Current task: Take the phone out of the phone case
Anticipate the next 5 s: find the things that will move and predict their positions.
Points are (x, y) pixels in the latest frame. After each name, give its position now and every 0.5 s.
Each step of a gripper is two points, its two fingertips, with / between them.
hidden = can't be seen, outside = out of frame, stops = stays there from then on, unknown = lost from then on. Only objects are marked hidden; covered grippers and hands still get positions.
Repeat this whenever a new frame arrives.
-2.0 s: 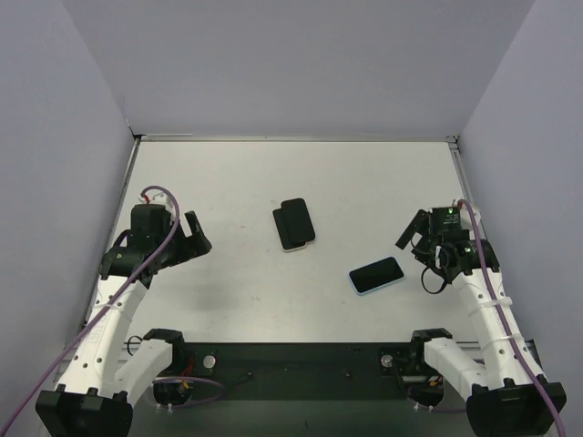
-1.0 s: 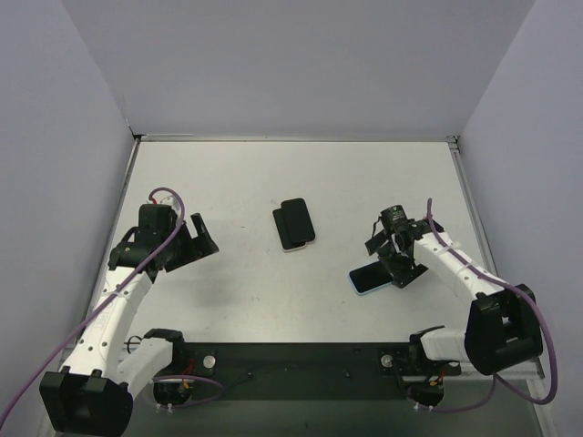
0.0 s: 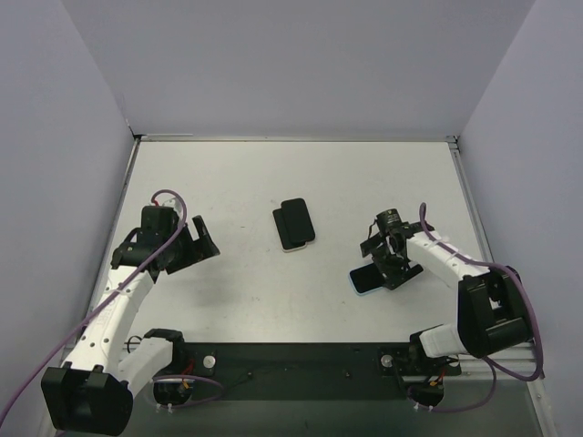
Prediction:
black phone: (376, 275) (376, 275) (376, 275) (373, 275) (345, 276) (331, 270) (327, 270) (323, 266) (313, 247) (304, 228) (309, 228)
light blue phone case: (376, 276) (376, 276) (376, 276) (373, 276) (345, 276) (331, 271) (327, 271) (323, 267) (313, 247) (304, 228) (309, 228)
robot's left gripper: (190, 262)/(217, 251) (190, 262)/(217, 251) (190, 263)/(217, 251) (199, 263)/(225, 253) (241, 261)/(262, 251) (280, 282)/(298, 273) (301, 286)/(315, 280) (318, 282)/(319, 281) (310, 271)/(311, 270) (300, 244)/(301, 244) (306, 246)/(306, 245)
robot's right gripper: (365, 257)/(384, 285) (371, 257)/(391, 285) (369, 263)/(389, 290) (368, 266)/(383, 283) (331, 268)/(354, 276) (318, 262)/(340, 271) (315, 262)/(337, 273) (313, 262)/(334, 274) (337, 227)/(360, 244) (339, 213)/(355, 226) (331, 206)/(339, 218)

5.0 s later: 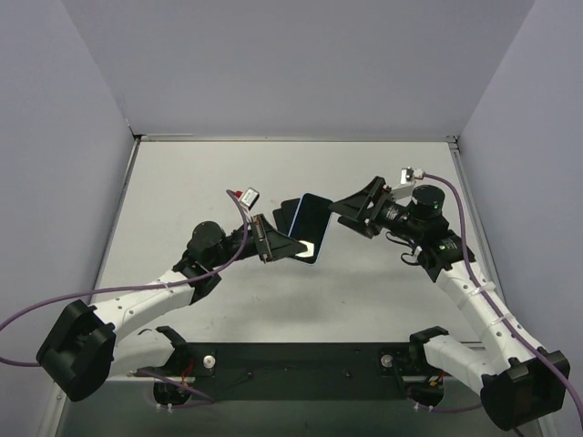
black phone: (310, 229) (312, 229) (310, 214) (307, 206) (303, 201) (300, 197) (297, 200) (297, 206) (297, 213) (298, 219) (304, 229)
light blue phone case: (310, 229) (312, 229) (310, 214) (307, 206) (303, 201) (300, 197) (297, 200) (297, 206) (297, 213) (298, 219) (304, 230)
robot's left gripper: (306, 246)/(306, 246) (309, 247)/(309, 246) (309, 234)/(309, 234) (310, 221)/(309, 221) (305, 220)/(304, 220) (304, 218)/(303, 219) (301, 222)/(300, 224) (297, 227)/(295, 229) (295, 233)/(294, 234) (294, 242)/(292, 243) (301, 246)/(299, 246)
robot's right gripper: (331, 206)/(339, 217) (330, 203)/(331, 204) (329, 183)/(328, 186) (316, 165)/(313, 169) (313, 157)/(309, 161) (314, 155)/(310, 158) (315, 156)/(310, 160) (315, 164)/(314, 167) (310, 187)/(311, 189) (298, 213)/(298, 213) (307, 220)/(308, 221)

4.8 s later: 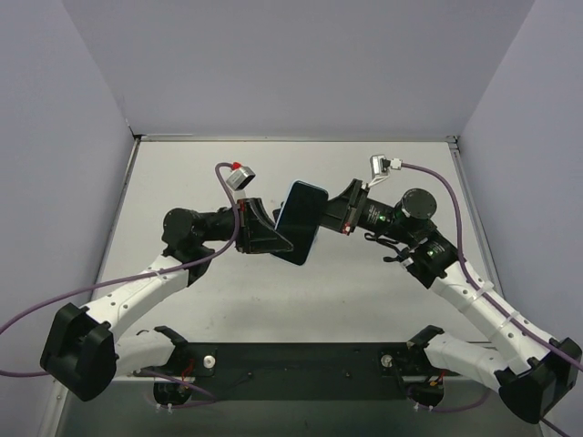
black phone: (299, 223) (311, 237) (311, 249) (310, 276) (313, 283) (320, 283) (321, 283) (319, 282) (321, 283) (320, 282) (303, 272)
light blue phone case: (299, 223) (311, 239) (312, 250) (311, 278) (315, 286) (321, 286) (323, 286) stops
robot's left gripper: (296, 243)/(294, 245) (304, 248)/(306, 246) (297, 249)/(306, 247) (297, 256)/(311, 254) (311, 271)/(335, 278) (308, 282)/(330, 291) (310, 281)/(328, 288) (314, 281)/(326, 286) (318, 282)/(326, 286) (306, 276)/(316, 282) (306, 274)/(308, 275)
robot's right gripper: (300, 215)/(300, 215) (315, 235)/(316, 236) (315, 245)/(317, 247) (313, 276)/(315, 278) (321, 279)/(323, 280) (327, 280)/(329, 281) stops

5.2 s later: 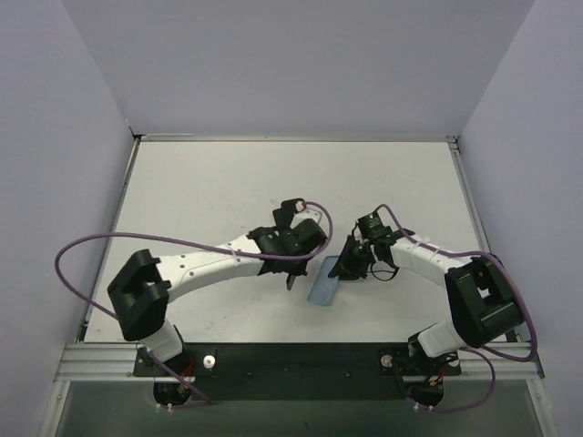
black phone: (294, 267) (263, 245) (233, 227) (204, 210) stops
light blue phone case: (325, 280) (350, 255) (378, 228) (405, 202) stops
purple-edged phone in black case: (298, 220) (298, 220) (298, 220) (298, 220) (298, 220) (298, 220) (298, 220) (300, 224) (307, 250) (310, 273) (303, 269)
robot's left gripper: (295, 265)/(297, 265) (251, 228)/(252, 228) (208, 219)/(210, 219) (198, 210)/(200, 210) (196, 211)/(212, 210) (197, 199)/(225, 193) (193, 216)/(223, 207) (216, 235)/(241, 223) (246, 262)/(263, 245) (282, 272)/(295, 256) (301, 272)/(306, 266)
robot's right gripper: (331, 275)/(333, 277) (363, 217)/(365, 219) (411, 190)/(416, 200) (406, 187)/(425, 213) (316, 220)/(346, 223) (288, 228)/(317, 226) (286, 235)/(315, 231) (291, 233)/(313, 232) (309, 260)/(331, 262) (300, 284)/(322, 283) (289, 285)/(310, 284)

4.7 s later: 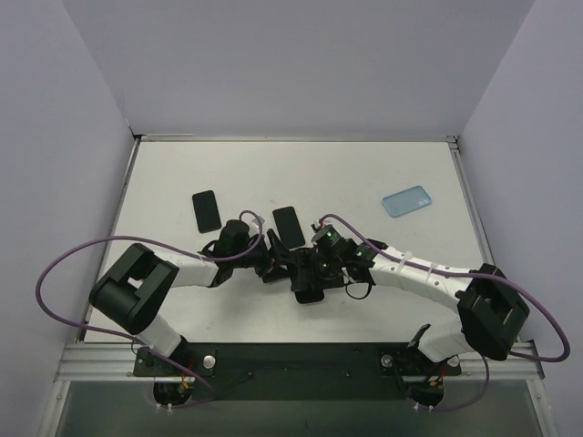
purple-edged phone in black case: (306, 276) (301, 265) (296, 254) (294, 245) (293, 238) (288, 217) (284, 201) (275, 178) (264, 160) (258, 150) (253, 142)
robot's left gripper: (291, 274)/(301, 261) (302, 268)/(304, 266) (298, 249)/(299, 247) (299, 237)/(299, 235) (299, 234)/(299, 232) (296, 223)/(295, 220) (291, 196)/(290, 194) (284, 171)/(283, 169) (271, 149)/(269, 148) (270, 139)/(268, 138) (262, 132)/(260, 130)
robot's right gripper: (295, 288)/(317, 287) (288, 282)/(310, 282) (318, 249)/(333, 258) (314, 253)/(317, 260) (311, 251)/(312, 254) (307, 236)/(308, 239) (303, 209)/(301, 213) (298, 186)/(295, 190) (289, 164)/(285, 169) (289, 157)/(283, 161) (282, 147)/(275, 152)

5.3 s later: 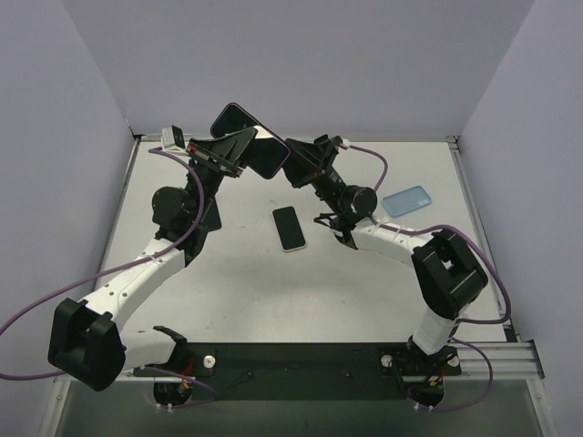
purple-edged phone in black case: (251, 141) (274, 167) (249, 177) (280, 205) (299, 219) (300, 219) (300, 220) (300, 221) (298, 218) (292, 213) (282, 199)
robot's left gripper: (257, 129)/(255, 128) (279, 154)/(276, 153) (257, 162)/(251, 163) (291, 195)/(288, 195) (310, 213)/(309, 211) (310, 213)/(309, 212) (310, 214)/(309, 212) (311, 215)/(310, 214) (309, 212)/(308, 210) (303, 206)/(302, 204) (295, 193)/(293, 191)
robot's right gripper: (279, 144)/(273, 149) (277, 198)/(276, 200) (285, 205)/(285, 207) (329, 190)/(334, 200) (337, 236)/(350, 239) (331, 241)/(345, 242) (325, 243)/(340, 244) (321, 245)/(338, 245) (316, 244)/(334, 244) (306, 235)/(315, 240) (289, 222)/(292, 227)

